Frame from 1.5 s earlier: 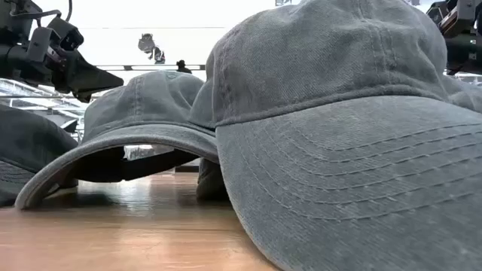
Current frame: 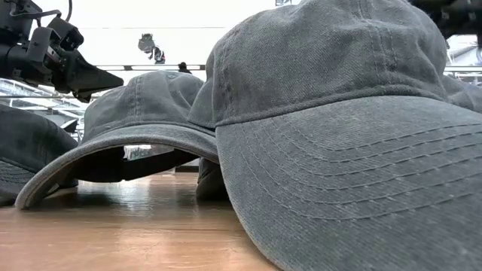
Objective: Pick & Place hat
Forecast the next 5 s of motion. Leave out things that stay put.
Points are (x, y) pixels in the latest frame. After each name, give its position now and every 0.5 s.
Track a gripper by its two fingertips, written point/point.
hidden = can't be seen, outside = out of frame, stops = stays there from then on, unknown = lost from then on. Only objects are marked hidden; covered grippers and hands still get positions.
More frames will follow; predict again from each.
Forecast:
gray baseball cap: (358, 143) (356, 142) (354, 142) (351, 141) (347, 140) (343, 138) (339, 134) (331, 143) stops
gray baseball cap: (422, 124) (425, 121) (428, 118) (429, 116) (429, 115) (431, 109) (437, 94) (433, 49) (380, 34) (367, 34) (366, 32)
robot's left gripper: (124, 84)/(123, 82) (124, 84)/(123, 82) (124, 84)/(123, 82) (124, 84)/(123, 82) (124, 84)/(123, 82) (124, 84)/(123, 82) (124, 84)/(123, 82) (124, 84)/(123, 82) (124, 84)/(123, 82) (125, 82)/(124, 81) (124, 34)/(123, 31)
robot's right gripper: (368, 8)/(349, 34) (432, 71)/(418, 102) (447, 109)/(436, 142) (444, 60)/(425, 113) (442, 28)/(418, 87) (437, 54)/(418, 92) (441, 33)/(440, 35) outside outside outside outside

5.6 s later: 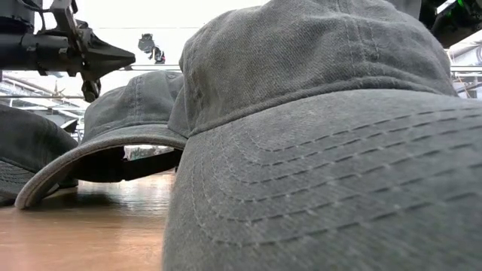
gray baseball cap: (333, 145) (333, 145) (337, 144) (342, 142) stops
gray baseball cap: (371, 30) (345, 28) (320, 23) (322, 19) (324, 20) hidden hidden hidden (249, 19) (192, 23) (170, 34)
robot's left gripper: (137, 60)/(137, 57) (164, 35)/(156, 6) outside outside outside outside outside outside outside (188, 14)/(188, 13) (153, 60)/(153, 59)

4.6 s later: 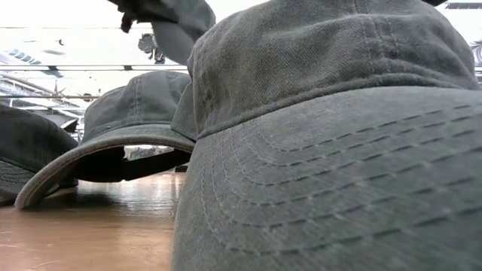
gray baseball cap: (181, 24) (168, 37) (154, 49) (140, 94) (133, 119) (130, 128) (128, 128) (123, 127) stops
robot's left gripper: (178, 22)/(178, 22) (148, 71)/(148, 71) (154, 56)/(154, 55) (139, 93)/(140, 92) (135, 119)/(137, 116) (130, 125)/(139, 113) (124, 135)/(138, 118) (104, 123)/(123, 111) (100, 133)/(121, 120) (100, 136)/(122, 117) (105, 133)/(128, 110)

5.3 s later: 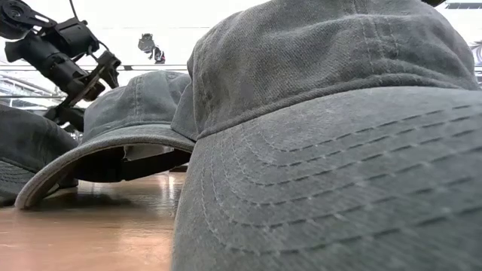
robot's left gripper: (109, 128)/(131, 102) (105, 122)/(128, 95) (111, 94)/(127, 62) (100, 68)/(104, 24) (132, 54)/(124, 12) (145, 60)/(139, 35) (117, 87)/(119, 83) (82, 89)/(82, 101) (51, 100)/(58, 120) (51, 108)/(57, 127) (59, 110)/(63, 127)
robot's right gripper: outside outside outside outside outside outside outside outside/(277, 17) (289, 10)/(276, 22) (290, 8)/(277, 18) (290, 7)/(277, 17)

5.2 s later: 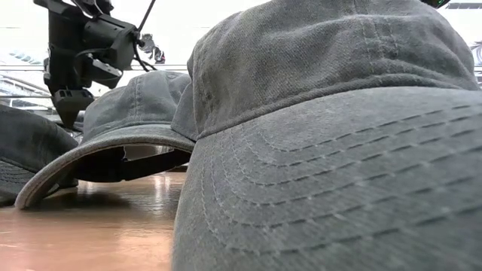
gray baseball cap: (114, 136) (114, 136) (115, 137) (118, 137) (122, 138) (126, 139) (125, 143) (127, 143) (131, 143) stops
robot's left gripper: (62, 115)/(65, 124) (59, 110)/(59, 111) (38, 112)/(38, 113) (46, 128)/(46, 128) (84, 131)/(85, 131) (106, 130)/(107, 131) (110, 142)/(111, 142) (132, 134)/(132, 134) (134, 147)/(134, 147) (160, 81)/(160, 80) (168, 93)/(167, 73)

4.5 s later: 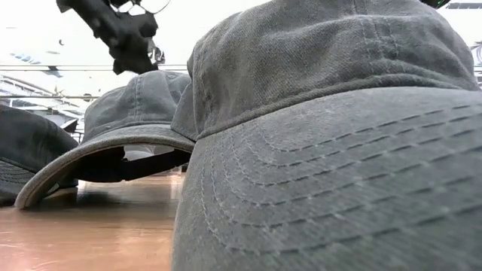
gray baseball cap: (343, 142) (343, 142) (343, 142) (344, 142) (348, 142) (350, 142) (351, 142) (351, 142) (352, 142) (357, 142) (361, 142)
gray baseball cap: (132, 135) (132, 135) (131, 134) (130, 128) (126, 115) (126, 122) (129, 132) (129, 131) (127, 128) (124, 121) (117, 106)
robot's left gripper: (160, 81)/(160, 80) (168, 93)/(167, 73) (178, 111)/(172, 82) (169, 111)/(159, 72) (172, 43)/outside (163, 88)/(153, 48) (154, 100)/(148, 71) (152, 119)/(155, 90) (155, 87)/(142, 42) (146, 78)/(136, 34) (145, 34)/outside

